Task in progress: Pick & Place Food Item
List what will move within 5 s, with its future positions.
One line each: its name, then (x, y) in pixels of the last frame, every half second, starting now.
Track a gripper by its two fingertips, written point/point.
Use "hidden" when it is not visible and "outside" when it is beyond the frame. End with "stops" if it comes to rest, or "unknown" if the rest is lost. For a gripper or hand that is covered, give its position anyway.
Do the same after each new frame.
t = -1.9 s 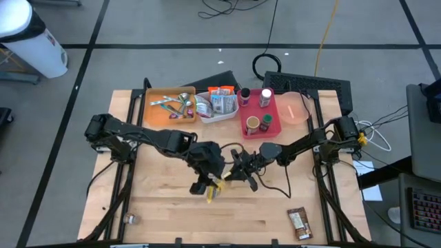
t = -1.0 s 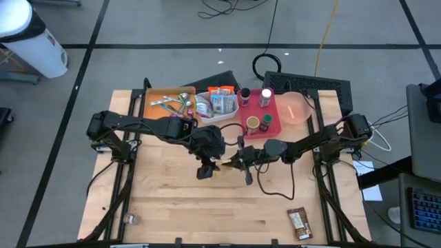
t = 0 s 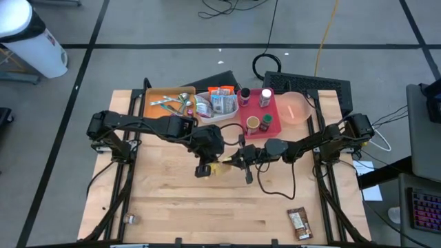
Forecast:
yellow snack packet: (220, 167) (216, 163) (213, 145) (215, 118) (218, 107) (221, 107) stops
robot's left gripper: (217, 162)/(217, 162) (215, 157)/(215, 157) (211, 142)/(211, 142) (215, 112)/(215, 112) (219, 100)/(219, 100) (220, 95)/(220, 95) (223, 101)/(223, 101) (223, 104)/(223, 104) (222, 105)/(222, 106) (224, 103)/(224, 105) (222, 87)/(223, 95)
robot's right gripper: (222, 162)/(222, 162) (223, 164)/(222, 160) (225, 157)/(225, 145) (242, 147)/(243, 136) (247, 148)/(249, 138) (248, 148)/(249, 138) (248, 152)/(249, 142) stops

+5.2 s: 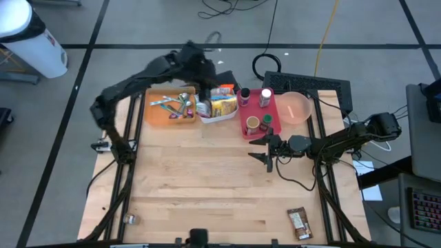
robot's left gripper: (217, 78)/(219, 88) (197, 82)/(195, 93) (185, 107)/(181, 119) (195, 130)/(190, 140) (208, 154)/(205, 164) (216, 171)/(212, 181) (227, 187)/(222, 197) (243, 205)/(239, 215) (262, 221)/(260, 233) (265, 222)/(264, 234) (263, 219)/(263, 232)
robot's right gripper: (248, 153)/(249, 143) (248, 153)/(249, 143) (248, 153)/(249, 144) (248, 153)/(249, 143) (248, 155)/(248, 145) (262, 193)/(257, 184) (276, 209)/(274, 201) (292, 215)/(290, 207) (301, 219)/(298, 212) (302, 220)/(299, 215) (295, 217)/(294, 217)

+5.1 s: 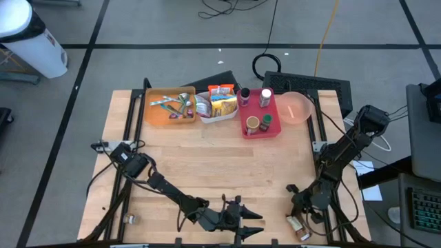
brown snack bar: (298, 227) (281, 220) (263, 207) (259, 199) (258, 196) (259, 194) (262, 195) (262, 194) (262, 194) (262, 195) (263, 198)
robot's left gripper: (263, 218)/(264, 230) (264, 208)/(266, 219) (263, 192)/(266, 202) (260, 182)/(264, 191) (257, 182)/(259, 187) (255, 179)/(255, 179) (251, 170)/(251, 170) (248, 170)/(249, 175) (247, 175)/(249, 185) (253, 178)/(256, 186) (254, 185)/(258, 193)
robot's right gripper: (292, 217)/(292, 217) (275, 209)/(275, 209) (264, 196)/(264, 196) (259, 188)/(259, 188) (258, 184)/(258, 184) (257, 182)/(257, 182) (256, 175)/(256, 175) (264, 186)/(262, 180) (268, 189)/(265, 179) (270, 188)/(267, 178) (270, 191)/(267, 182)

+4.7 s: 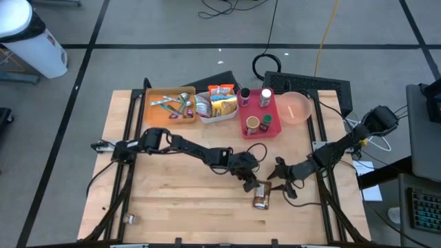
brown snack bar: (262, 195) (263, 200) (264, 204) (266, 206) (268, 203) (264, 196) (261, 189) (257, 179) (257, 151) (259, 117) (262, 106)
robot's left gripper: (255, 180)/(258, 188) (253, 189)/(256, 195) (254, 195)/(254, 195) (263, 191)/(263, 191) (265, 188)/(265, 188) (267, 185)/(267, 187) (273, 167)/(274, 171) (268, 148)/(267, 155) (233, 147)/(233, 155) (219, 134)/(220, 142) (219, 123)/(220, 130)
robot's right gripper: (270, 190)/(267, 180) (270, 193)/(267, 183) (269, 192)/(266, 182) (269, 192)/(266, 182) (271, 195)/(268, 187) (268, 189)/(268, 189) (267, 186)/(267, 186) (262, 173)/(262, 173) (264, 143)/(264, 143) (262, 107)/(262, 107) (266, 95)/(266, 95)

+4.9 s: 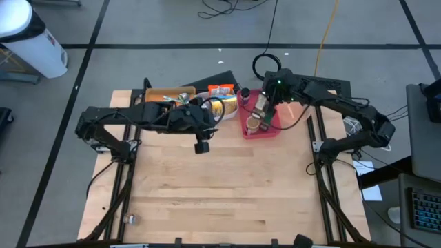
brown snack bar: (260, 105) (266, 108) (270, 111) stops
robot's left gripper: (218, 121)/(219, 128) (223, 135)/(224, 141) (227, 142)/(228, 148) (225, 139)/(225, 145) (193, 127)/(193, 134) (169, 131)/(170, 138) (162, 138)/(160, 146) (180, 163)/(178, 169) (173, 187)/(174, 193) (158, 211)/(158, 218) (136, 219)/(134, 226)
robot's right gripper: (264, 96)/(264, 96) (271, 97)/(271, 97) (272, 105)/(272, 105) (271, 107)/(272, 106) (278, 100)/(283, 93) (293, 109)/(296, 101) (280, 124)/(280, 116) (271, 146)/(268, 138) (263, 163)/(260, 154) (247, 179)/(244, 169) (240, 182)/(238, 173)

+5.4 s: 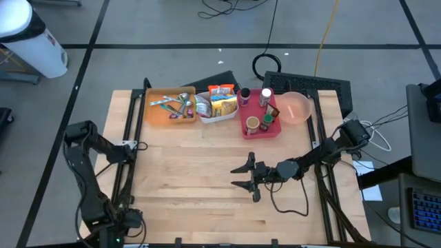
small silver-lidded jar: hidden hidden hidden hidden hidden hidden hidden hidden (183, 187) (197, 184) (213, 185)
robot's left gripper: (131, 219)/(129, 226) (129, 216)/(128, 223) (130, 214)/(129, 221) (134, 213)/(131, 227) (131, 209)/(129, 225) (131, 209)/(129, 225) (131, 209)/(129, 219) (144, 195)/(143, 205) (182, 183)/(180, 193) (202, 185)/(199, 193) (214, 187)/(211, 192)
robot's right gripper: (232, 183)/(231, 173) (228, 186)/(227, 177) (228, 186)/(227, 177) (228, 187)/(227, 178) (228, 187)/(227, 178) (228, 187)/(227, 178) (228, 187)/(227, 178) (228, 187)/(227, 177) (221, 191)/(220, 180) (223, 197)/(221, 187) (231, 199)/(225, 184)

